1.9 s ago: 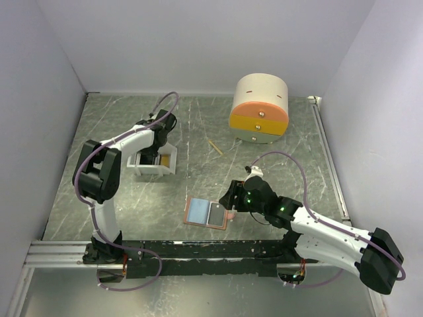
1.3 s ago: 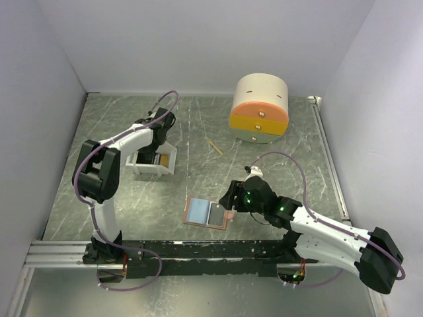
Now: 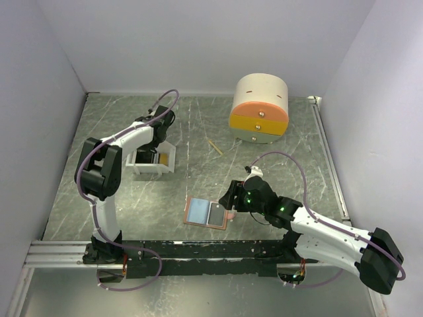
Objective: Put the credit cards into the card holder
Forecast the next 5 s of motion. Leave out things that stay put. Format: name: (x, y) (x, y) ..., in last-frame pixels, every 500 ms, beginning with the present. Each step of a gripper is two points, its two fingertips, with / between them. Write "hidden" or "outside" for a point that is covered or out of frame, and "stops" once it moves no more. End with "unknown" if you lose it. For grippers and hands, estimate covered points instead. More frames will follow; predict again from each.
black credit card: hidden hidden hidden hidden hidden (149, 152) (155, 155) (175, 171) (187, 193) (187, 196) (200, 195)
robot's left gripper: (135, 147)/(137, 148) (134, 147)/(140, 149) (134, 149)/(137, 150) (134, 149)/(137, 149) (135, 148)/(136, 149) (138, 146)/(138, 146) (144, 141)/(144, 141) (167, 147)/(167, 147) (185, 185)/(185, 185) (185, 185)/(185, 185) (180, 182)/(182, 182)
robot's right gripper: (220, 201)/(232, 202) (220, 201)/(231, 202) (220, 201)/(232, 202) (220, 201)/(232, 202) (220, 201)/(232, 202) (220, 201)/(232, 202) (219, 202)/(231, 203) (211, 190)/(218, 190) (202, 183)/(207, 183) (199, 188)/(199, 188) (207, 189)/(208, 189)

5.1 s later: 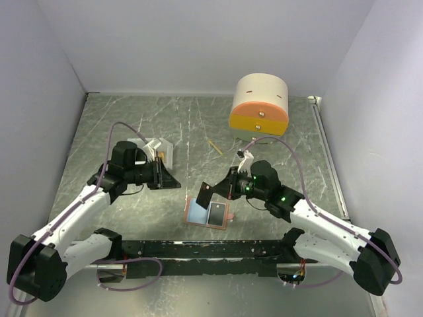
black credit card: (205, 195) (208, 200) (211, 204) (214, 208) (214, 209) (213, 210) (213, 211) (213, 212) (213, 212) stops
robot's left gripper: (179, 185)/(180, 185) (186, 204)/(186, 204) (188, 217)/(188, 217) stops
robot's right gripper: (212, 189)/(213, 189) (220, 194)/(221, 194) (220, 201)/(220, 201) (220, 200)/(221, 200) (220, 201)/(220, 201) (220, 200)/(220, 200) (219, 201)/(220, 201) (220, 204)/(221, 204) (221, 204)/(221, 204) (220, 206)/(221, 206) (219, 207)/(219, 207)

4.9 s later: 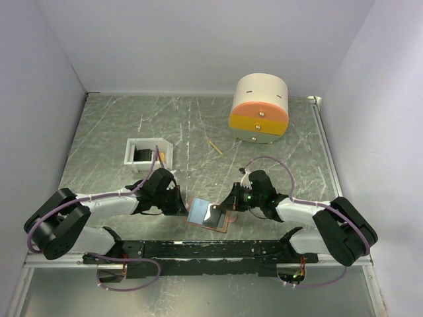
black credit card: (213, 215) (212, 215) (212, 214) (212, 215) (210, 215) (208, 214) (207, 214) (205, 214) (203, 214) (200, 214) (200, 215)
robot's left gripper: (188, 214)/(188, 214) (187, 214)/(187, 214) (187, 214)/(187, 214) (187, 214)/(187, 214) (187, 214)/(187, 214) (188, 216)/(188, 216) (190, 219)/(190, 219) (190, 220)/(190, 220) (190, 220)/(190, 220) (188, 219)/(188, 219) (188, 209)/(194, 208)
robot's right gripper: (219, 207)/(220, 207) (219, 207)/(220, 207) (220, 206)/(221, 206) (219, 208)/(219, 208) (217, 208)/(218, 208) (215, 205)/(217, 205) (214, 205)/(221, 207) (205, 212)/(213, 213) (203, 212)/(209, 213) (204, 213)/(208, 214) (207, 211)/(211, 211)

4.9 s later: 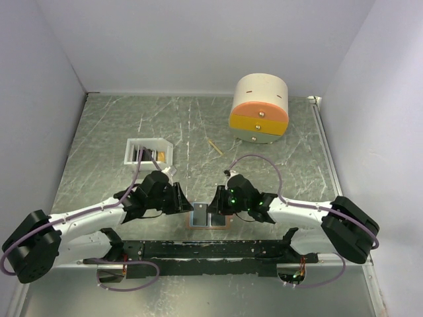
black credit card: (200, 215) (200, 215) (200, 215) (200, 214) (204, 214) (209, 214) hidden hidden hidden hidden hidden
robot's left gripper: (188, 210)/(193, 208) (189, 213)/(195, 210) (190, 212)/(197, 210) (193, 213)/(200, 211) (198, 212)/(204, 209) (204, 210)/(209, 208) (206, 198)/(212, 196) (168, 159)/(177, 158) (135, 155)/(144, 155) (132, 149)/(143, 150) (129, 149)/(136, 150)
robot's right gripper: (207, 210)/(211, 210) (207, 214)/(209, 214) (207, 215)/(208, 215) (207, 215)/(208, 215) (206, 215)/(209, 215) (214, 206)/(220, 207) (222, 202)/(232, 203) (219, 205)/(229, 205) (217, 204)/(226, 204) stops

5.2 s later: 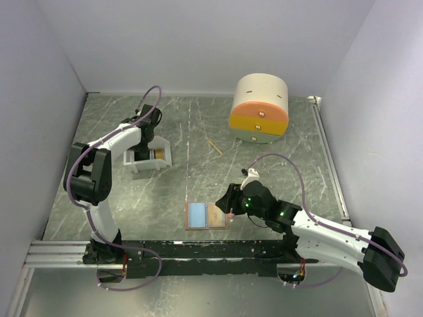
robot's left gripper: (129, 149)/(135, 150) (127, 150)/(133, 151) (128, 151)/(130, 151) (126, 151)/(130, 152) (125, 150)/(129, 151) (124, 150)/(127, 150) (123, 150)/(127, 151) (124, 150)/(125, 150) (124, 150)/(125, 150) (124, 149)/(124, 149) (125, 145)/(125, 145)
robot's right gripper: (216, 203)/(226, 203) (216, 203)/(226, 203) (216, 203)/(225, 202) (201, 196)/(211, 195) stops

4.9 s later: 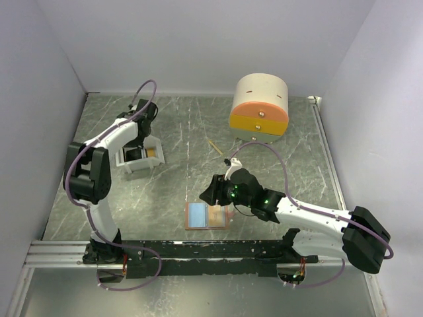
black credit card: (137, 151) (134, 142) (157, 163) (176, 185) (193, 203) (199, 208) (201, 213) (202, 215) (204, 215) stops
robot's left gripper: (125, 146)/(125, 146) (130, 139)/(130, 139) (154, 153)/(154, 153) (172, 175)/(172, 175) (188, 194)/(188, 194) (195, 200)/(195, 200) (197, 206)/(197, 206) (197, 208)/(197, 208) (199, 208)/(199, 208) (201, 206)/(201, 206) (203, 207)/(203, 207)
robot's right gripper: (200, 196)/(209, 195) (202, 196)/(211, 195) (207, 200)/(217, 199) (216, 205)/(224, 204) (218, 208)/(225, 207) (221, 210)/(225, 210) (221, 210)/(225, 210) (221, 211)/(224, 211) (220, 211)/(224, 212) stops

